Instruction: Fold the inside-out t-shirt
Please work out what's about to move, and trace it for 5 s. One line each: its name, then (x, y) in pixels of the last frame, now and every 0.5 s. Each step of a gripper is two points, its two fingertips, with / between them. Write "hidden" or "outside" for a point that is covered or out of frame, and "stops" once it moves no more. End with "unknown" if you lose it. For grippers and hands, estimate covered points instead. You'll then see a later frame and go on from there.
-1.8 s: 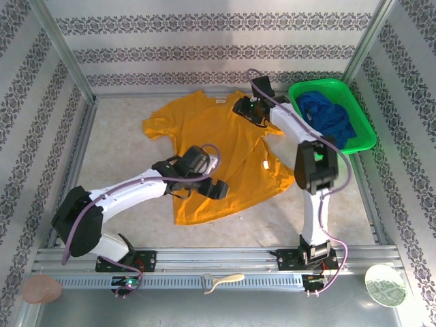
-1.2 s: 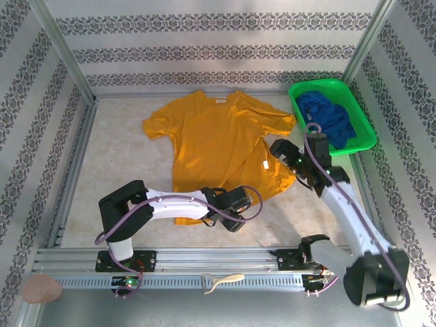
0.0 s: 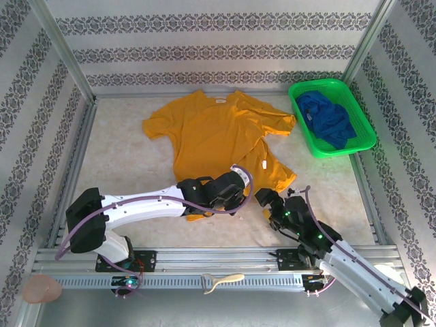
orange t-shirt: (219, 150) (219, 150) (219, 148) (218, 146) (220, 142) (222, 139) (224, 146) (226, 153) (228, 158) (239, 157) (247, 162)
robot's left gripper: (240, 195)/(240, 195) (238, 196)/(238, 196) (227, 194)/(239, 205) (228, 189)/(244, 206) (235, 156)/(235, 156) (237, 154)/(237, 155) (238, 160)/(238, 160) (248, 162)/(248, 162) (267, 166)/(267, 166) (255, 161)/(255, 162) (291, 173)/(291, 173)
robot's right gripper: (255, 194)/(263, 210) (245, 178)/(252, 196) (245, 176)/(245, 176) (244, 172)/(245, 173) (256, 167)/(256, 174) (242, 192)/(243, 192) (226, 178)/(226, 178) (220, 166)/(220, 167) (210, 162)/(211, 162) (223, 141)/(223, 141) (222, 135)/(225, 142)

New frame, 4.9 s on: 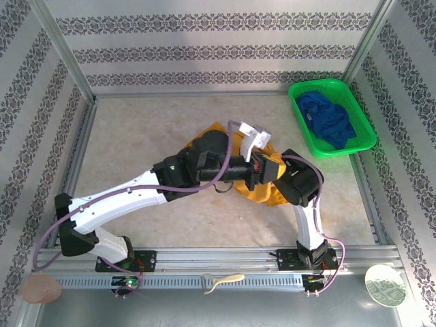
orange t-shirt: (245, 162) (254, 162) (258, 162) (256, 162) (254, 163) (254, 164) (252, 157) (247, 151) (239, 161) (233, 176) (229, 185)
robot's left gripper: (285, 168)/(285, 168) (279, 165)/(279, 165) (269, 167)/(269, 167) (267, 170)/(267, 170) (282, 175)/(282, 175) (283, 174)/(283, 174) (283, 171)/(283, 171) (283, 165)/(283, 165) (181, 99)/(181, 99) (188, 132)/(188, 132) (184, 122)/(195, 115)
robot's right gripper: (219, 137)/(221, 141) (234, 128)/(237, 139) (242, 121)/(246, 137) (241, 135)/(249, 152) (250, 147)/(257, 166) (251, 156)/(251, 156) (227, 137)/(227, 137) (224, 132)/(224, 132) (214, 166)/(215, 166) (223, 141)/(223, 141) (228, 129)/(228, 129)

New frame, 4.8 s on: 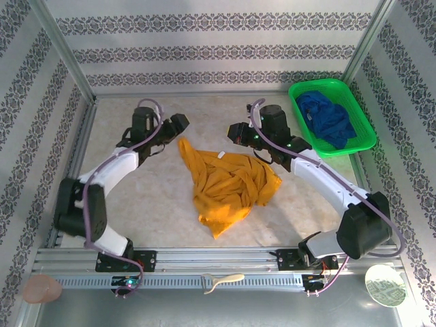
orange t-shirt: (229, 185) (229, 185) (229, 185) (229, 184) (230, 179) (232, 171) (233, 164) (235, 151) (236, 138) (232, 138) (233, 125)
robot's left gripper: (179, 130)/(189, 122) (186, 154)/(199, 150) (213, 188)/(230, 196) (226, 181)/(226, 181) (235, 119)/(235, 119) (240, 120)/(240, 120) (238, 128)/(238, 128) (238, 126)/(238, 126) (201, 121)/(208, 110) (212, 140)/(228, 144) (211, 155)/(218, 155)
robot's right gripper: (227, 131)/(227, 131) (227, 152)/(232, 153) (238, 181)/(248, 183) (251, 184)/(256, 186) (255, 169)/(257, 170) (253, 151)/(261, 155) (238, 142)/(244, 147) (241, 136)/(241, 137) (242, 97)/(242, 98) (235, 96)/(235, 96) (239, 86)/(239, 86)

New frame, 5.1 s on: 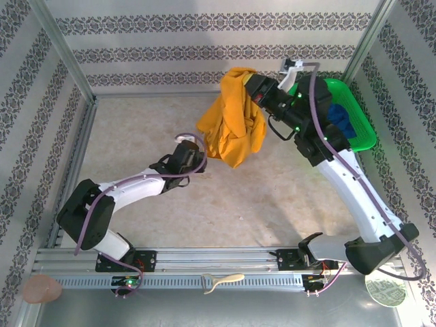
orange t-shirt: (233, 121) (236, 139) (239, 153) (238, 156) (239, 159) (242, 161) (239, 161) (235, 163) (232, 164) (229, 165) (228, 163)
robot's left gripper: (197, 158)/(204, 157) (187, 147)/(204, 148) (204, 161)/(223, 162) (179, 155)/(191, 154) (206, 147)/(223, 154) (215, 148)/(234, 157) (212, 138)/(225, 142) (215, 128)/(215, 128) (223, 129)/(223, 129) (223, 127)/(223, 127) (221, 120)/(221, 120)
robot's right gripper: (244, 79)/(245, 79) (241, 102)/(242, 102) (235, 110)/(235, 110) (249, 98)/(249, 99) (247, 112)/(248, 112) (243, 114)/(244, 114) (244, 114)/(245, 114) (243, 108)/(250, 114) (248, 130)/(263, 135) (232, 135)/(237, 138) (240, 148)/(247, 153)

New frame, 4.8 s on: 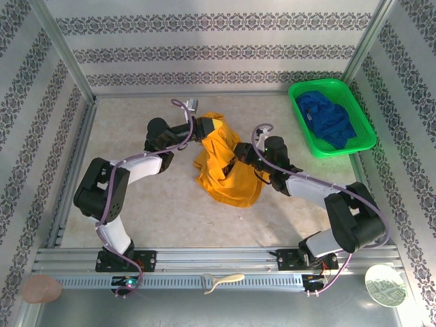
orange t-shirt: (228, 165) (229, 159) (229, 159) (230, 158) (235, 150) (231, 151) (227, 152) (223, 153) (222, 155) stops
robot's left gripper: (221, 123)/(221, 123) (221, 116)/(221, 116) (221, 115)/(221, 115) (220, 115)/(220, 115) (197, 119)/(201, 118) (223, 144)/(228, 146) (196, 132)/(196, 132) (182, 133)/(196, 135) (222, 132)/(234, 138) (227, 130)/(229, 131) (227, 119)/(227, 119)
robot's right gripper: (234, 147)/(235, 147) (250, 135)/(258, 137) (224, 130)/(230, 129) (220, 124)/(220, 124) (232, 110)/(232, 110) (233, 115)/(233, 115) (247, 113)/(248, 113) (241, 111)/(241, 111) (233, 119)/(234, 119) (235, 120)/(235, 120) (235, 128)/(244, 132)

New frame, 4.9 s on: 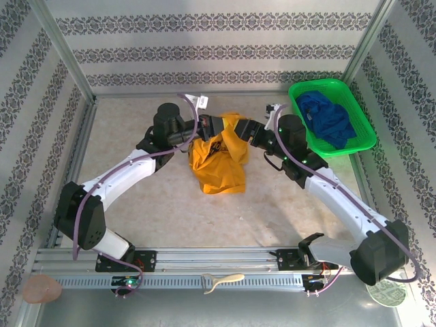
orange t-shirt: (220, 156) (221, 157) (221, 158) (222, 159) (223, 161) (223, 162) (224, 160) (224, 158) (226, 155) (237, 149) (248, 142)
robot's left gripper: (228, 121)/(228, 121) (227, 119)/(227, 119) (227, 120)/(227, 120) (212, 121)/(214, 120) (210, 120)/(218, 121) (226, 131)/(238, 140) (228, 129)/(233, 133) (234, 129)/(234, 130) (219, 108)/(219, 108) (220, 97)/(223, 97) (219, 123)/(230, 127)
robot's right gripper: (235, 124)/(244, 127) (246, 136)/(257, 140) (240, 129)/(251, 128) (249, 124)/(250, 124) (244, 123)/(244, 123) (244, 127)/(244, 127) (244, 128)/(244, 128) (244, 128)/(244, 128) (253, 129)/(253, 129) (256, 97)/(256, 97) (272, 32)/(273, 32)

